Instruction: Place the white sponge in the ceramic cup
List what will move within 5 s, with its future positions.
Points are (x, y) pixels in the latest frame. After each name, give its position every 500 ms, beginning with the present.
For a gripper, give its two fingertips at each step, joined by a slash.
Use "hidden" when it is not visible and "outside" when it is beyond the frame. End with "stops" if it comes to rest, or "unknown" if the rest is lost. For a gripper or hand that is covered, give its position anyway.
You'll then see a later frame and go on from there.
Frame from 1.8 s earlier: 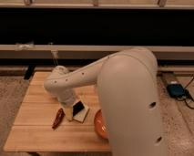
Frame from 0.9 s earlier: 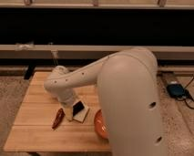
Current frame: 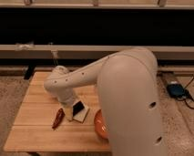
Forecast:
black smartphone: (74, 111) (74, 111) (74, 111) (73, 111) (70, 111) (69, 110) stops
robot's right gripper: (70, 120)/(76, 100) (73, 121)/(79, 101) (80, 125)/(88, 106) (77, 128)/(84, 109) (69, 127)/(76, 108) (66, 123)/(72, 105) (73, 122)/(74, 103) (77, 123)/(72, 106) (80, 125)/(74, 107) (83, 123)/(78, 109) (81, 118)/(80, 114)

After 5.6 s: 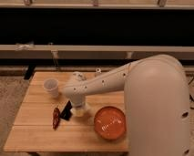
white sponge: (81, 110) (71, 101) (61, 93) (54, 88) (48, 83) (45, 82) (46, 83) (47, 84) (51, 86) stops
robot's right gripper: (78, 111)/(78, 110) (70, 104)/(70, 103) (59, 95)/(59, 94) (54, 92)/(54, 90) (46, 86)/(46, 85) (43, 86)/(43, 85) (45, 92)/(44, 82) (46, 95)/(45, 79) (45, 95)/(44, 79) (45, 94)/(43, 77) (45, 94)/(43, 77)

